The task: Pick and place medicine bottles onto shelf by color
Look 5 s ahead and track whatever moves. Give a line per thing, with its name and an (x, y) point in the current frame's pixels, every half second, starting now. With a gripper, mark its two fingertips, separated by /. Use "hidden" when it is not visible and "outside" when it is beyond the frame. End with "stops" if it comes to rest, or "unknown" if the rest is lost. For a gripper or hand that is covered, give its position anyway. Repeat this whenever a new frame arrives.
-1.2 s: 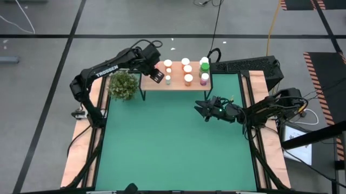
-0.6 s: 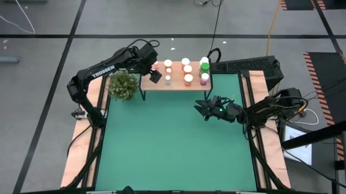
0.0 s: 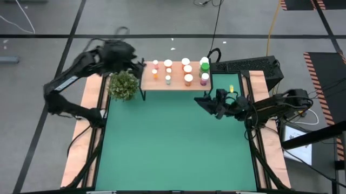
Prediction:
left gripper: (146, 65)/(140, 74) (132, 67)/(131, 70) (134, 82)/(133, 85) (135, 97)/(135, 99) (137, 112)/(137, 114) (137, 112)/(137, 114) (138, 112)/(138, 114) (138, 113)/(138, 114) (137, 110)/(137, 111) (135, 98)/(136, 100) (135, 98)/(136, 100)
right gripper: (195, 98)/(195, 100) (190, 99)/(190, 102) (199, 98)/(199, 101) (209, 98)/(209, 100) (218, 97)/(218, 99) (218, 100)/(218, 102) (218, 102)/(218, 103) (216, 102)/(216, 104) (215, 105)/(215, 106) stops

